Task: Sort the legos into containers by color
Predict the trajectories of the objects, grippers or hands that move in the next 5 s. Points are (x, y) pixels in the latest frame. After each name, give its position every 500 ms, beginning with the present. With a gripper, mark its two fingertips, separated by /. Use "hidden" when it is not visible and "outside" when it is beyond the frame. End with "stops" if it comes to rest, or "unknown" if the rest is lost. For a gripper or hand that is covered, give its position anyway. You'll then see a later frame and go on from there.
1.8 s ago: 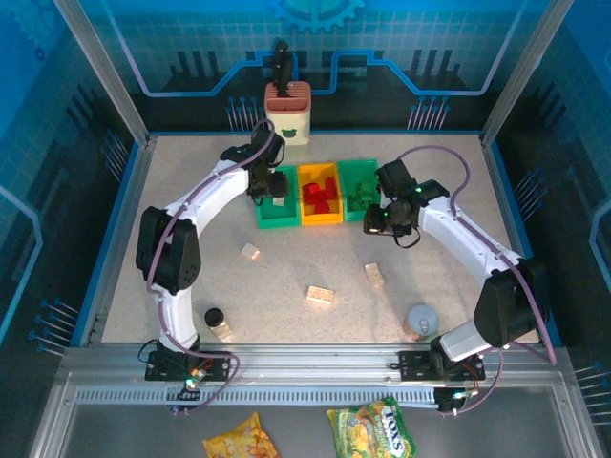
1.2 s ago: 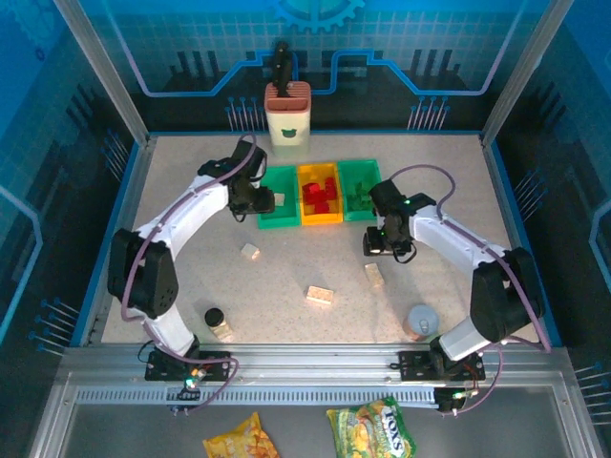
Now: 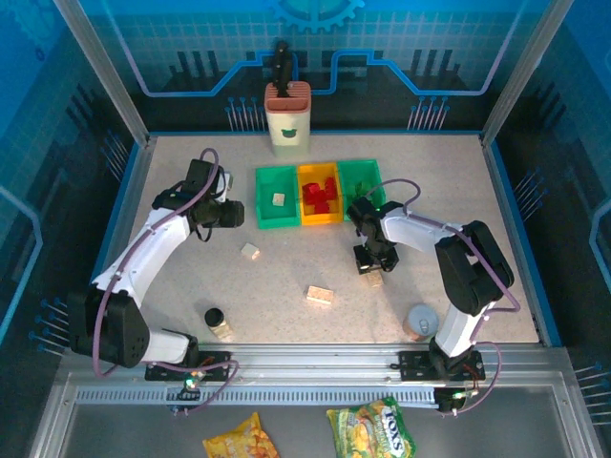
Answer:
long cream lego brick: (374, 275) (357, 259) (321, 238) (289, 215) (273, 202) (266, 196) stops
robot's left gripper: (222, 215)/(238, 215) (223, 213)/(239, 213) (222, 213)/(238, 213) (222, 212)/(238, 212) (223, 211)/(238, 211) (223, 211)/(238, 211) (222, 211)/(238, 211) (228, 217)/(243, 217) (231, 230)/(248, 229) (241, 244)/(263, 243) (241, 243)/(264, 242)
robot's right gripper: (366, 272)/(378, 269) (355, 259)/(367, 256) (313, 232)/(324, 231) (280, 206)/(290, 206) (261, 189)/(270, 190) (261, 188)/(270, 189) (259, 187)/(273, 189) (261, 175)/(276, 176) (286, 185)/(302, 186) (322, 195)/(338, 196) (333, 200)/(348, 202)

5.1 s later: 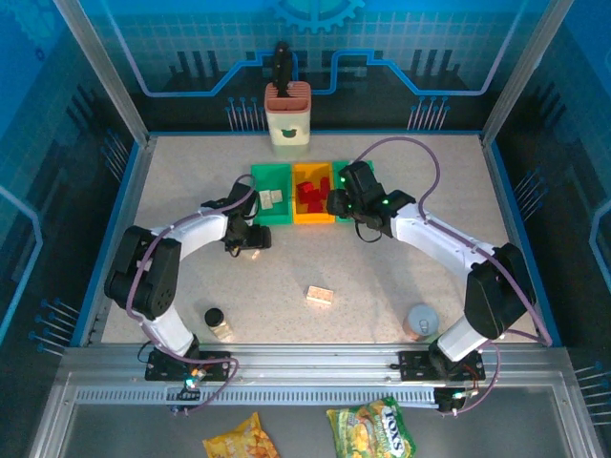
small cream lego brick: (250, 251) (250, 251) hidden hidden hidden hidden hidden hidden (283, 211) hidden hidden
robot's left gripper: (242, 245)/(264, 244) (248, 251)/(266, 250) (248, 255)/(265, 255) (248, 256)/(264, 257) (249, 253)/(263, 253) (258, 223)/(272, 223) (267, 208)/(281, 208) (267, 207)/(282, 206) (271, 209)/(286, 207) (270, 212)/(286, 211) (281, 237)/(299, 238)
robot's right gripper: (333, 202)/(349, 203) (338, 201)/(353, 203) (340, 202)/(356, 204) (341, 202)/(357, 204) (342, 201)/(357, 203) (349, 201)/(365, 203) (360, 206)/(376, 208) (365, 209)/(382, 211) stops

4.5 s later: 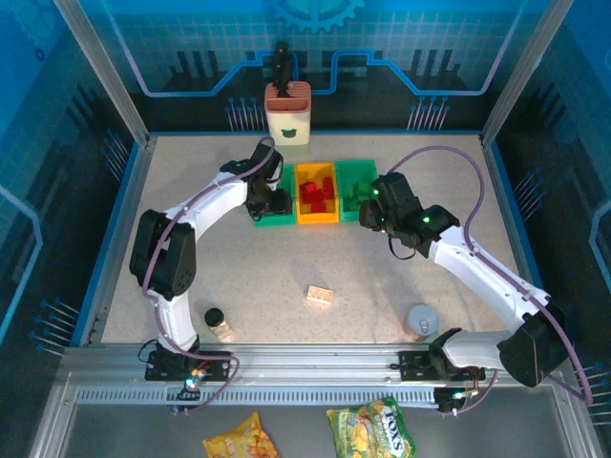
robot's left gripper: (270, 212)/(286, 212) (281, 238)/(299, 238) (296, 270)/(320, 273) (299, 289)/(327, 294) (305, 293)/(333, 299) (309, 294)/(331, 299) (307, 286)/(329, 290) (289, 252)/(310, 254) (272, 205)/(294, 204) (263, 188)/(284, 187) (267, 180)/(287, 180)
robot's right gripper: (367, 211)/(384, 213) (367, 211)/(385, 213) (382, 208)/(399, 210) (388, 211)/(405, 214) (392, 212)/(410, 214) (394, 212)/(411, 215) (395, 216)/(412, 219) (401, 219)/(418, 222) stops

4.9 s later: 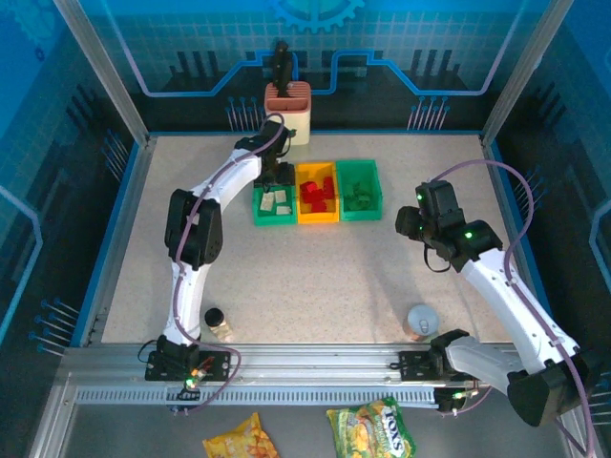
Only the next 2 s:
robot's left gripper: (267, 183)/(286, 182) (267, 176)/(290, 176) (261, 181)/(284, 180) (225, 191)/(257, 186) (190, 225)/(222, 218)
robot's right gripper: (404, 217)/(422, 222) (405, 218)/(423, 222) (403, 216)/(425, 221) (401, 218)/(437, 222) (407, 225)/(440, 226)

